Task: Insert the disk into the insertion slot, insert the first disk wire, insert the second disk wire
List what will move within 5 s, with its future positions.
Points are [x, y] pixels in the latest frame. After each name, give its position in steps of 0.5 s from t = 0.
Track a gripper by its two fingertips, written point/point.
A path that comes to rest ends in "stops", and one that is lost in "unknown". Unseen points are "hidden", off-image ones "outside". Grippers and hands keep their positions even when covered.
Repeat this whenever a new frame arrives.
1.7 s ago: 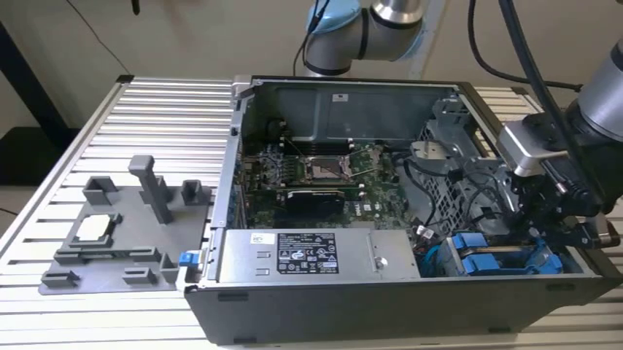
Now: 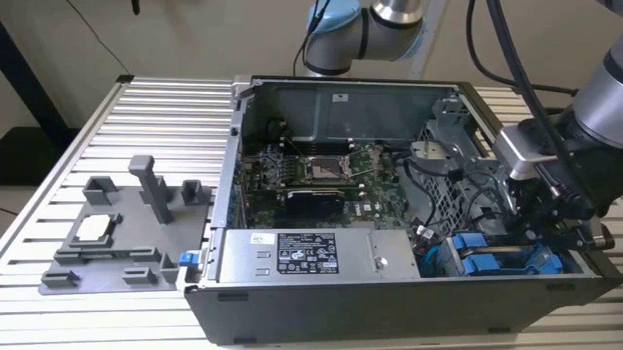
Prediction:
gripper: [516, 231]/[520, 238] [515, 232]/[519, 239] [516, 227]/[523, 239] [520, 222]/[528, 234] [528, 213]/[536, 226] [537, 203]/[546, 216] [539, 200]/[549, 213] [539, 199]/[548, 212] [533, 192]/[542, 204] [526, 182]/[535, 194] [519, 173]/[527, 184]

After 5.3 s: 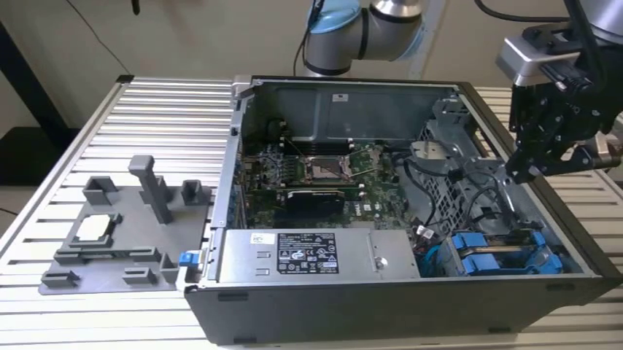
gripper: [514, 169]/[522, 179] [506, 164]/[513, 174] [500, 164]/[507, 174] [491, 165]/[498, 175] [480, 162]/[487, 172] [470, 162]/[477, 171] [468, 167]/[475, 177] [465, 171]/[473, 180] [464, 167]/[472, 176] [462, 165]/[470, 174] [453, 166]/[461, 175]

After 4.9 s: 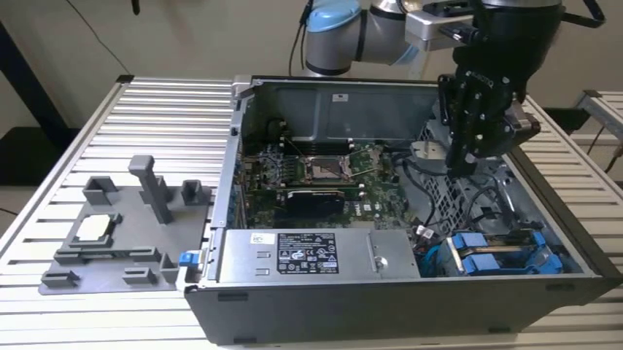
black disk cable with connector: [433, 172] [433, 172] [433, 172] [433, 172] [434, 173] [434, 173] [435, 174] [438, 178] [442, 181] [445, 184] [448, 187]
gripper: [455, 166]/[463, 175] [449, 168]/[457, 176] [447, 169]/[455, 178] [448, 170]/[456, 178] [451, 173]/[455, 176] [452, 174]/[455, 177] [454, 178]/[458, 181] [460, 186]/[463, 189] [466, 193]/[470, 196] [473, 199]/[476, 203] [479, 205]/[483, 209]

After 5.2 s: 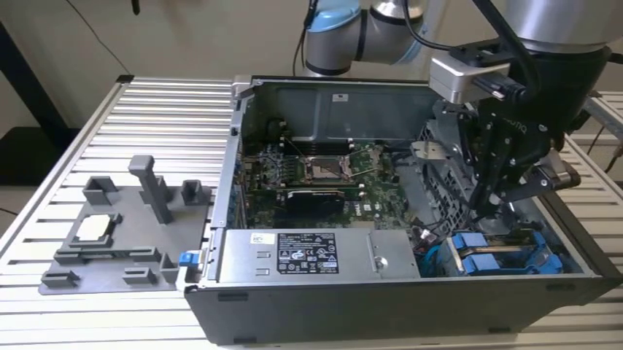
black disk cable with connector: [449, 189] [452, 191] [453, 191] [453, 190] [455, 191] [457, 192] [461, 194] stops
gripper: [481, 208]/[485, 212] [488, 215]/[492, 220] [487, 214]/[491, 219] [484, 209]/[487, 213] [486, 210]/[490, 215] [494, 213]/[498, 218] [500, 218]/[504, 223] [500, 221]/[504, 226] [495, 213]/[499, 218] [501, 216]/[504, 221] [505, 219]/[508, 224]

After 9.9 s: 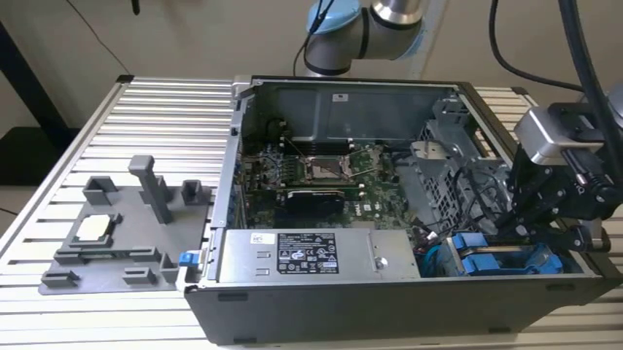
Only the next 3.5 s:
gripper: [506, 228]/[508, 233] [505, 228]/[508, 233] [505, 230]/[507, 235] [503, 229]/[508, 239] [504, 223]/[511, 239] [510, 215]/[518, 232] [518, 206]/[526, 222] [518, 206]/[526, 222]

